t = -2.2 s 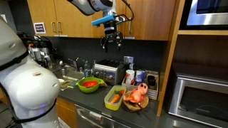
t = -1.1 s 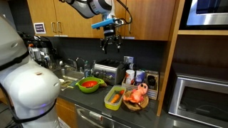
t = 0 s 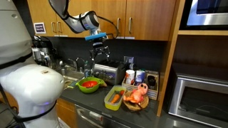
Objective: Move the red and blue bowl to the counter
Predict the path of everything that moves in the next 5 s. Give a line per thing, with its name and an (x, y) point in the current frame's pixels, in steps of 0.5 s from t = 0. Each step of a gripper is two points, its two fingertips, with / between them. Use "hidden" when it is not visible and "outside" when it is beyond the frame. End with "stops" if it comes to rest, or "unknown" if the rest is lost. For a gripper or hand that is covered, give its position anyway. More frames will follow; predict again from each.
gripper: (108, 61)/(96, 63) (105, 61)/(94, 63) (106, 61)/(95, 63) (105, 62)/(94, 64) (99, 65)/(88, 66) (93, 65)/(84, 65) (92, 65)/(83, 65) (92, 65)/(83, 65) (94, 66)/(85, 65) (91, 68)/(82, 68) (91, 71)/(82, 70)

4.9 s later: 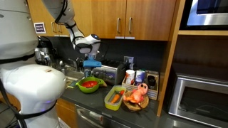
gripper: (91, 70)/(81, 70) (92, 73)/(82, 72) (93, 77)/(83, 75) (93, 81)/(83, 79) (94, 83)/(84, 81) (95, 83)/(86, 81) (97, 80)/(88, 78) (97, 79)/(88, 77) (96, 81)/(87, 78) (97, 81)/(88, 78) (98, 82)/(89, 79)

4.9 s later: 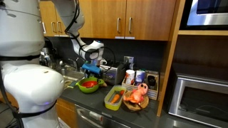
gripper: (97, 81)/(89, 78) (98, 82)/(89, 79) (98, 81)/(89, 78) (98, 82)/(89, 79) (98, 85)/(90, 82) (99, 86)/(91, 82) (97, 86)/(93, 84) (96, 85)/(95, 85) stops

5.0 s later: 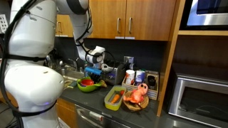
red and blue bowl: (87, 84) (88, 84) (87, 83) (87, 82) (87, 80) (88, 77) (89, 77) (90, 77) (79, 82) stops
gripper: (95, 85)/(95, 85) (96, 84)/(95, 84) (95, 83)/(95, 83) (95, 82)/(94, 82) (94, 80)/(94, 79) (97, 77)/(96, 76) (101, 76)/(100, 76) (102, 77)/(102, 77) (87, 85)/(86, 84) stops

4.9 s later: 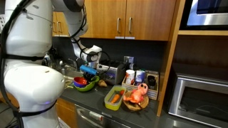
red and blue bowl: (81, 82) (80, 82) (80, 82) (81, 80) (82, 76) (86, 74) (90, 74) (96, 75) (100, 79) (98, 84) (98, 87)
gripper: (88, 85)/(87, 84) (88, 84)/(87, 84) (88, 83)/(88, 83) (89, 81)/(88, 81) (90, 77)/(89, 77) (93, 76)/(92, 75) (97, 76)/(97, 75) (102, 78)/(102, 77) (106, 81)/(106, 81) (102, 87)/(102, 87) (103, 90)/(102, 90)

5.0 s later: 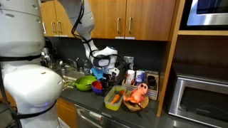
gripper: (103, 90)/(102, 90) (104, 91)/(104, 90) (105, 92)/(105, 92) (105, 94)/(104, 94) (105, 94)/(104, 93) (105, 94)/(104, 93) (105, 94)/(104, 93) (105, 94)/(104, 93) (106, 95)/(103, 90) stops

